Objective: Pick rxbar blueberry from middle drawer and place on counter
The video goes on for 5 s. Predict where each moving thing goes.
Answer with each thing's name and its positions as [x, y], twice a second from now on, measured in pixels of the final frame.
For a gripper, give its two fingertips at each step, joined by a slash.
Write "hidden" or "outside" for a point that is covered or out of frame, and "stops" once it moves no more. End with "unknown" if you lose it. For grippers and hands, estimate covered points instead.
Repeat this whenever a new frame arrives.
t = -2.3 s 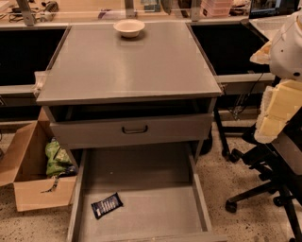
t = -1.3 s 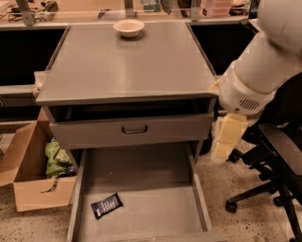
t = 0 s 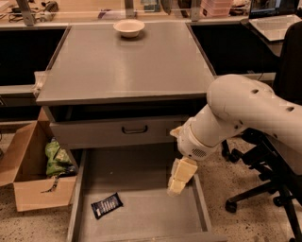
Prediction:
dark blue rxbar blueberry: [107, 206] [107, 206] [107, 206] [107, 206] [107, 206] [107, 206] [107, 206] [107, 206] [108, 204] [110, 201] [112, 198]
robot gripper with yellow fingers: [172, 193]/[171, 133] [148, 202]/[150, 149] [124, 206]/[129, 158] [119, 206]/[126, 160] [115, 206]/[122, 161] [111, 215]/[116, 171] [107, 220]/[110, 177] [104, 219]/[107, 181] [103, 215]/[106, 184] [103, 209]/[106, 186] [103, 203]/[105, 189]

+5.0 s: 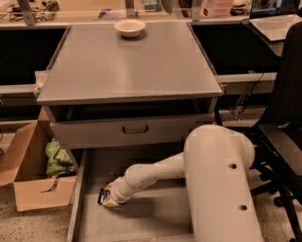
dark blue rxbar blueberry: [112, 198] [113, 192] [112, 186] [108, 185] [97, 182] [95, 180] [103, 166] [116, 145] [129, 125] [128, 99] [129, 78]
robot gripper with yellow fingers: [103, 203]/[105, 189] [104, 199]/[105, 183] [102, 194]/[102, 176] [97, 193]/[97, 175] [85, 191]/[84, 171] [83, 190]/[82, 169] [90, 176]/[89, 154] [100, 155]/[102, 132] [111, 134]/[114, 109] [111, 107]/[115, 84] [113, 83]/[118, 62]

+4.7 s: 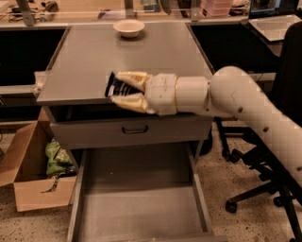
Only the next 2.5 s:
dark blue rxbar blueberry: [127, 91] [129, 71] [132, 58] [134, 51] [134, 48] [134, 47]
robot gripper with yellow fingers: [111, 98]/[116, 76] [115, 75]/[120, 55] [118, 60]/[125, 43] [122, 50]/[130, 36] [123, 47]/[130, 34] [122, 46]/[129, 33]

